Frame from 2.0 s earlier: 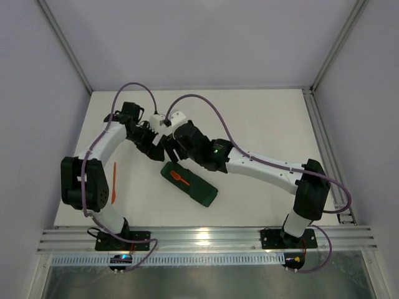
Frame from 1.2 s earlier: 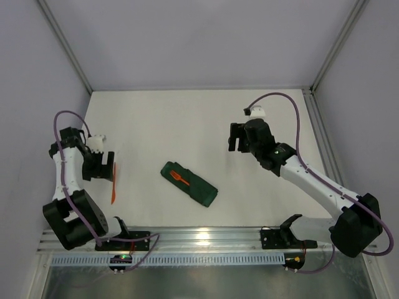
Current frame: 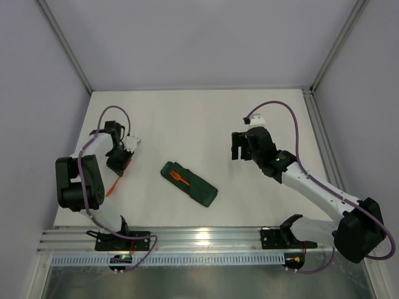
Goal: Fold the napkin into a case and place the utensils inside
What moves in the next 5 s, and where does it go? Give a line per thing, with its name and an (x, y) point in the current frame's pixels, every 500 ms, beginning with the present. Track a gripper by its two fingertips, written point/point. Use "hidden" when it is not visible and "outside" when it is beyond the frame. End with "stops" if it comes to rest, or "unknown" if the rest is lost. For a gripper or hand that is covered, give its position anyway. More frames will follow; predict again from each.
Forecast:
orange plastic knife: (118, 179) hidden hidden hidden hidden hidden (173, 169) (174, 169) (175, 171) (176, 174) (176, 174)
robot's left gripper: (122, 175)/(122, 175) (157, 161)/(157, 161) (167, 164)/(167, 164) (173, 167)/(173, 167) (178, 172)/(178, 172) (180, 165)/(176, 173) (159, 147)/(160, 149) (152, 159)/(152, 160) (157, 163)/(158, 164) (150, 156)/(152, 158) (155, 172)/(158, 173)
robot's right gripper: (232, 149)/(250, 147) (224, 164)/(239, 161) (224, 166)/(239, 163) (226, 165)/(241, 162) (228, 166)/(244, 164) (229, 167)/(245, 165) (225, 168)/(240, 165) (224, 168)/(239, 165) (224, 168)/(239, 165) (226, 165)/(238, 162) (179, 165)/(181, 163)

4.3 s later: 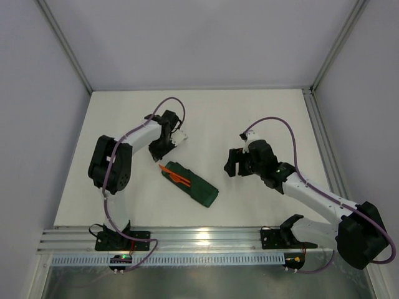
dark green folded napkin: (190, 184) (190, 184) (190, 184) (190, 184) (190, 184) (190, 183) (191, 183) (191, 183) (189, 182) (197, 166) (223, 135)
orange plastic fork: (183, 183) (183, 183) (183, 183) (183, 183) (184, 182) (184, 182) (184, 182) (185, 181) (183, 179) (192, 162) (219, 129)
orange plastic knife: (176, 174) (176, 174) (177, 175) (178, 175) (179, 175) (182, 176) (186, 177) (186, 176) (184, 175) (194, 160) (222, 129)
robot's left gripper: (156, 160)/(157, 161) (152, 165)/(154, 166) (158, 173)/(163, 174) (161, 172)/(165, 173) (164, 173)/(164, 173) (165, 173)/(165, 173) (165, 172)/(165, 172) (165, 172)/(165, 172) (162, 170)/(165, 171) (144, 151)/(149, 152) (122, 147)/(128, 148)
robot's right gripper: (225, 168)/(239, 165) (192, 155)/(194, 153) (177, 174)/(179, 171) (178, 177)/(180, 174) (179, 175)/(180, 174) (189, 180)/(190, 179) (186, 180)/(193, 173) (194, 185)/(202, 176) (195, 196)/(202, 185) (190, 180)/(200, 172) (221, 146)/(232, 142)

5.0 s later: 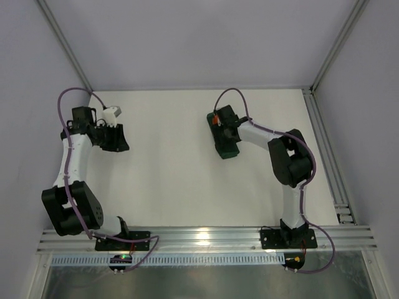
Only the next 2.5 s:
dark green folded napkin: (223, 135) (234, 124) (235, 122) (237, 128) stops
orange plastic fork: (219, 129) (231, 120) (231, 118) hidden (235, 125) (235, 125)
orange plastic knife: (221, 130) (234, 120) (234, 118) hidden (238, 123) (238, 123)
robot's left gripper: (123, 147)/(129, 148) (104, 149)/(110, 149) (101, 152)/(107, 152) (102, 154)/(108, 154) (102, 163)/(110, 163) (97, 176)/(112, 176)
robot's right gripper: (220, 147)/(231, 143) (229, 135)/(240, 133) (230, 131)/(241, 131) (230, 136)/(242, 135) (269, 104)/(284, 107) (305, 134)/(321, 143)

